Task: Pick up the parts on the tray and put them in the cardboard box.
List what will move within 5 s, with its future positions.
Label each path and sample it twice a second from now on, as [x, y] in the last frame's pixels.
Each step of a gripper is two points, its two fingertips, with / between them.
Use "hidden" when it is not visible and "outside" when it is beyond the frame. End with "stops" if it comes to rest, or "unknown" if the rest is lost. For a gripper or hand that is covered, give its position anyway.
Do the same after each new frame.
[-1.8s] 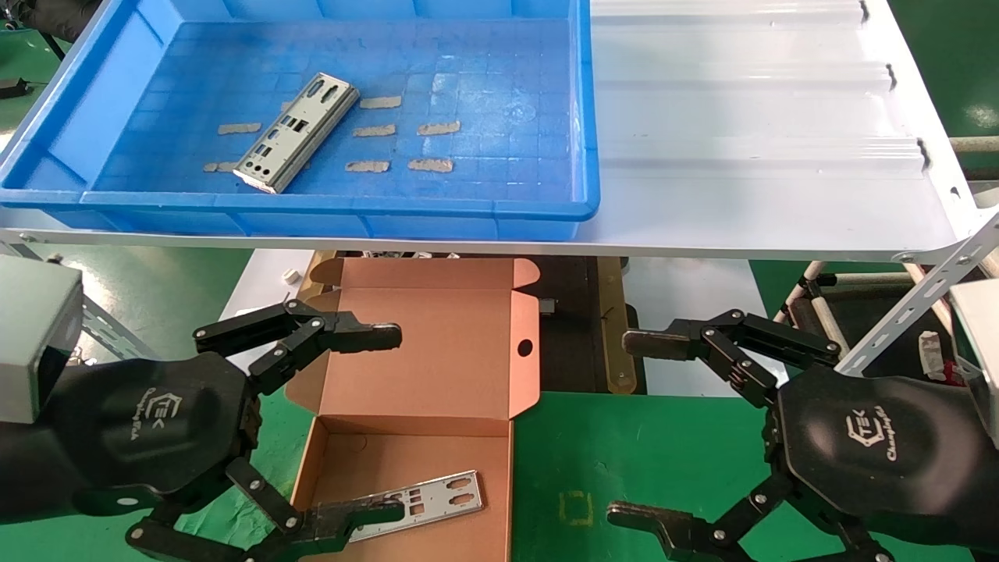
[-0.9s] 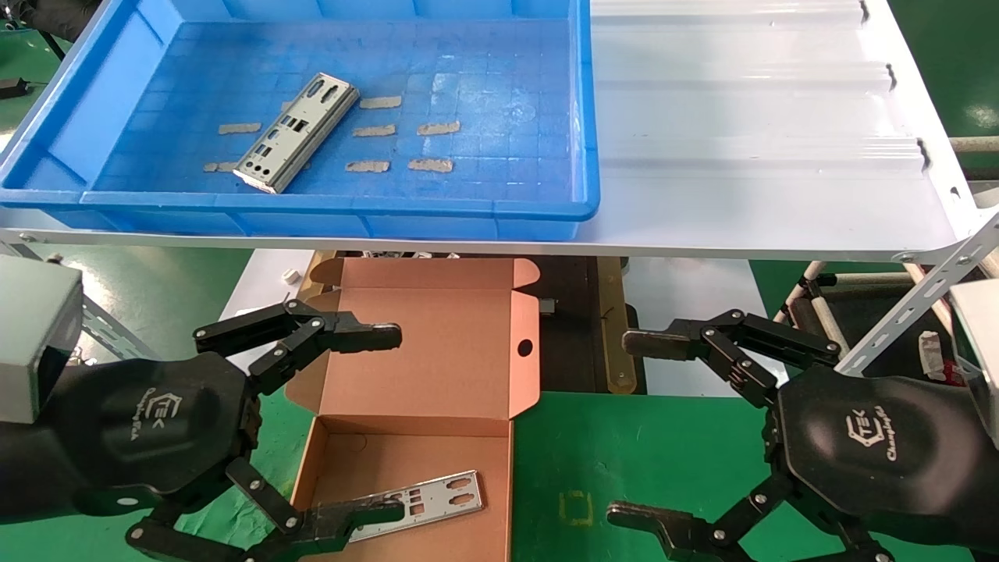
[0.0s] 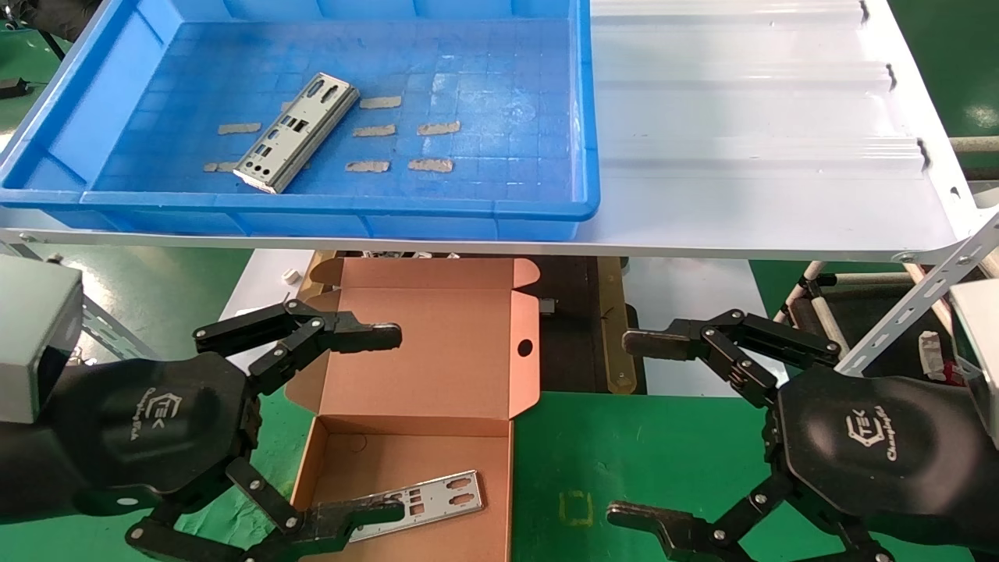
silver metal I/O shield plate: [297, 133] [297, 133] [297, 133] [297, 133] [297, 133] [297, 133] [297, 133] [297, 133] [292, 126] [284, 116] [283, 83]
left gripper: [400, 336]/[403, 509] [400, 336]/[403, 509] [372, 227]/[396, 359] [309, 97]/[360, 174] [280, 64]/[338, 120] [280, 71]/[337, 123] [289, 81]/[337, 123] [299, 90]/[337, 120] [299, 86]/[332, 111] [294, 73]/[325, 98] [298, 41]/[330, 68]
right gripper: [624, 340]/[609, 512] [624, 340]/[609, 512] [614, 349]/[600, 497] [598, 372]/[588, 460] [591, 398]/[587, 427] [590, 407]/[588, 419] stops

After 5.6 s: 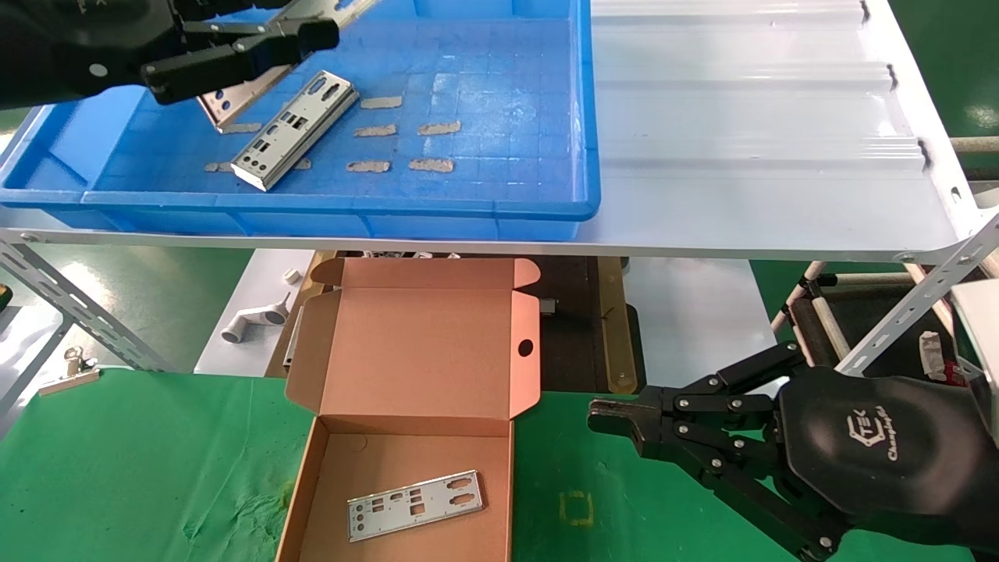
silver metal I/O shield plate: [283, 44] [322, 224] [362, 405] [396, 542] [406, 510] [407, 503] [406, 512] stops
left gripper: [303, 2]/[337, 31] [348, 189]/[366, 221] [393, 377]/[395, 410] [432, 519]/[422, 556] [443, 482]/[438, 530] [441, 469]/[436, 517] [436, 451]/[433, 516] [433, 380]/[434, 471] [439, 357]/[441, 465] [441, 347]/[447, 464] [430, 336]/[438, 467]
right gripper: [590, 407]/[589, 418] [590, 407]/[589, 418] [590, 407]/[589, 418] [590, 407]/[589, 418] [590, 407]/[589, 418] [590, 407]/[589, 418] [590, 407]/[589, 418] [590, 407]/[589, 418] [590, 405]/[587, 421] [593, 384]/[586, 444] [607, 358]/[593, 483]

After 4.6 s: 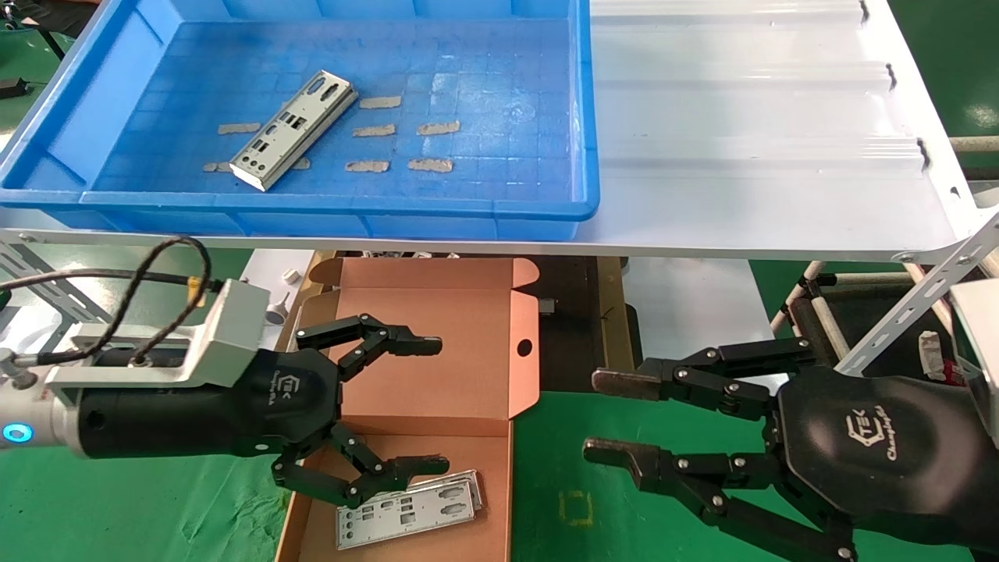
left gripper: [442, 345]/[448, 464] [428, 334]/[435, 468] [407, 334]/[412, 500] [398, 337]/[401, 518] stops
right gripper: [593, 379]/[585, 450] [610, 353]/[595, 492] [624, 340]/[609, 510] stops

